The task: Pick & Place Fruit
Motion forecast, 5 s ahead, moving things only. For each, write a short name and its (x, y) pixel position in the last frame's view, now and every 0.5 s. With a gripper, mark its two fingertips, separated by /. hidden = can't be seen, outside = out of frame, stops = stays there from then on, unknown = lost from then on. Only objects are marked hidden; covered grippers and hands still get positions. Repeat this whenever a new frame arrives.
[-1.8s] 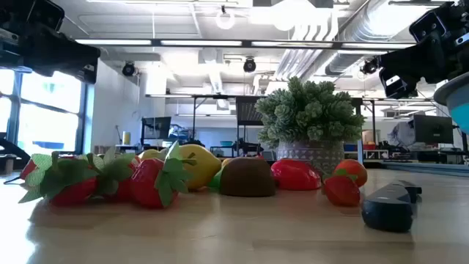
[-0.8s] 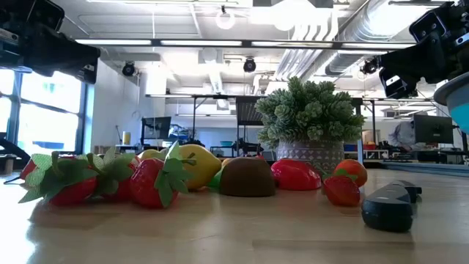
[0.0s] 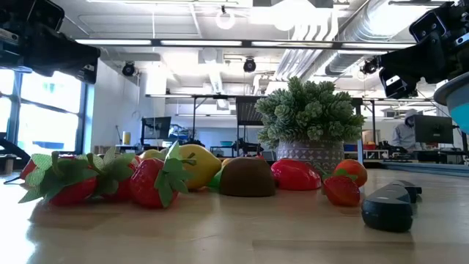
robot's left gripper: (96, 59)/(96, 59) (96, 59)/(96, 59) (96, 59)/(96, 59) (96, 59)/(96, 59) (96, 59)/(96, 59) (96, 59)/(96, 59) (97, 59)/(97, 59) (110, 29)/(110, 29) (116, 11)/(116, 11) outside outside
robot's right gripper: (381, 61)/(381, 61) (381, 61)/(381, 61) (381, 61)/(381, 61) (381, 61)/(381, 61) (381, 55)/(381, 55) (381, 55)/(381, 55) (379, 52)/(379, 52) (373, 39)/(373, 39) (368, 4)/(368, 4) outside outside

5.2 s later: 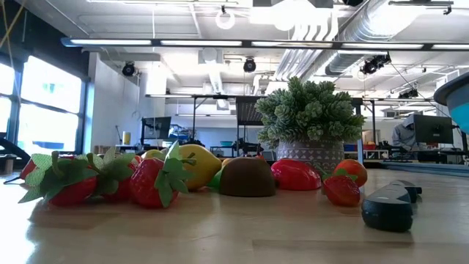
robot's right gripper: outside outside outside outside outside (337, 13)/(337, 13) (390, 3)/(390, 3) outside outside outside outside

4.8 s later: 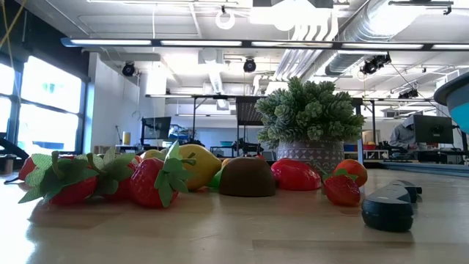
blue and gray bowl: (460, 101) (460, 101) (460, 101) (460, 101) (459, 101) (462, 78) hidden (454, 53) (416, 19) (335, 4) (280, 2)

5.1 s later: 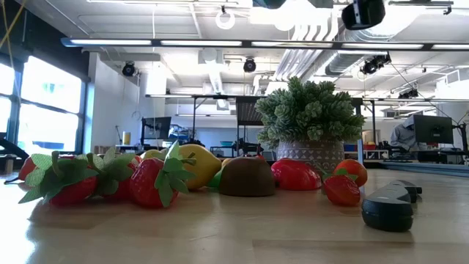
blue and gray bowl: (271, 1) (269, 3) (276, 23) (274, 49) (276, 64) (279, 78) (280, 83) stops
robot's right gripper: outside (300, 5)/(301, 6) (307, 32)/(307, 33) (303, 53)/(303, 53) (302, 67)/(303, 68) (305, 81)/(305, 81) (312, 82)/(312, 82) (313, 82)/(314, 82) (312, 85)/(313, 86) stops

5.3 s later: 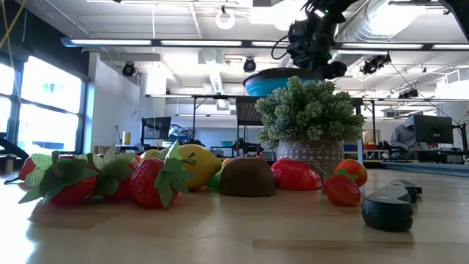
robot's right gripper: (307, 89)/(313, 92) (305, 75)/(313, 79) (312, 47)/(313, 48) (316, 34)/(316, 34) (313, 56)/(313, 56) (303, 76)/(303, 76) (287, 84)/(287, 84) (281, 84)/(281, 84) (275, 91)/(275, 91) (276, 70)/(276, 70) (297, 44)/(297, 44)

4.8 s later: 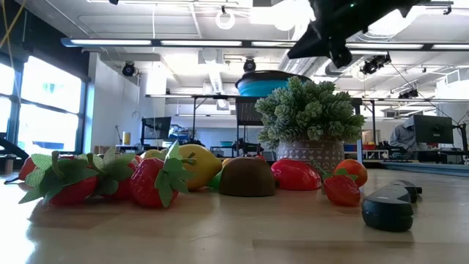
robot's left gripper: outside outside outside outside outside outside outside outside outside (107, 6)/(107, 6) (98, 10)/(98, 10)
robot's right gripper: (289, 54)/(289, 54) (301, 22)/(301, 22) outside outside outside outside outside outside outside outside outside

